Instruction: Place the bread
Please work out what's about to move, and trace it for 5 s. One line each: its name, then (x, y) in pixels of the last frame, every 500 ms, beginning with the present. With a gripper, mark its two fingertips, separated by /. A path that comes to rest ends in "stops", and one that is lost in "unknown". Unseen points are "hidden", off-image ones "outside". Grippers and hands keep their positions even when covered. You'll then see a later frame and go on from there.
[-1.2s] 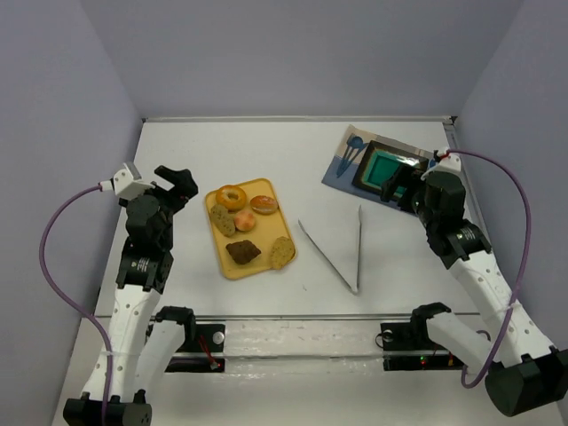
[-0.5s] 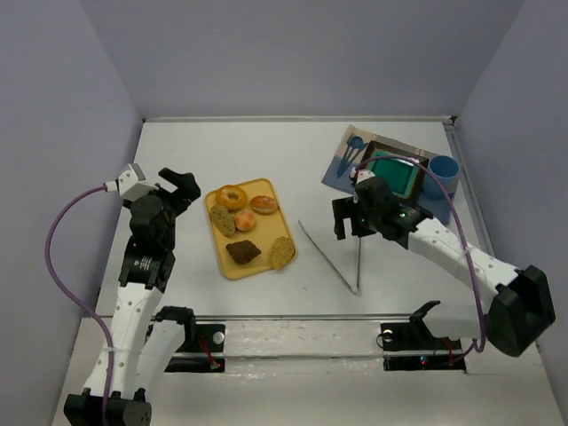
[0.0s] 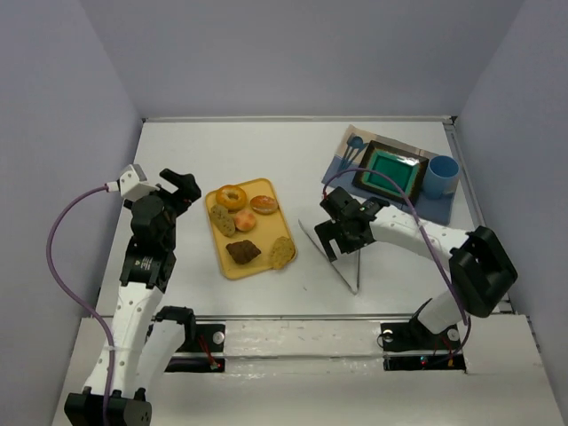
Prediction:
metal tongs: (341, 250) (341, 250) (341, 250) (341, 250) (341, 250) (341, 246) (343, 235) (346, 231) (340, 229) (325, 228) (301, 242)
robot's left gripper: (166, 192)/(190, 174) (160, 194)/(185, 177) (158, 195)/(183, 177) stops
robot's right gripper: (334, 257)/(361, 244) (340, 266)/(367, 254) (336, 262)/(365, 253) (339, 276)/(367, 267) (335, 277)/(363, 269) (335, 270)/(363, 265) (331, 249)/(359, 248) (337, 233)/(351, 234) (332, 236)/(337, 235) (323, 230)/(329, 227) (300, 254)/(310, 247)

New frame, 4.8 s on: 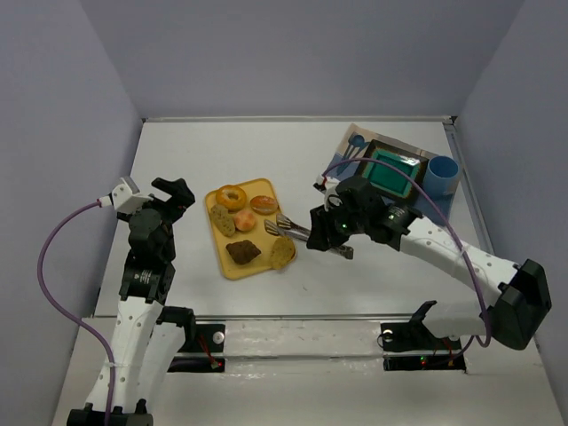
metal tongs: (307, 236) (292, 251) (286, 254) (290, 243) (362, 183) (391, 175) (395, 176) (388, 176) (327, 220) (325, 224) (325, 225)
dark brown croissant: (243, 252) (243, 252) (243, 249) (243, 234) (351, 148) (390, 152) (397, 162) hidden (393, 162) (398, 164) hidden
robot's right gripper: (306, 246)/(316, 240) (293, 260)/(303, 252) (288, 263)/(296, 258) (292, 252)/(298, 247) (348, 184)/(357, 184) (392, 179)/(401, 183) (388, 179)/(406, 186) (380, 181)/(397, 183) (323, 228)/(341, 224) (322, 213)/(349, 206) (349, 185)/(381, 185)

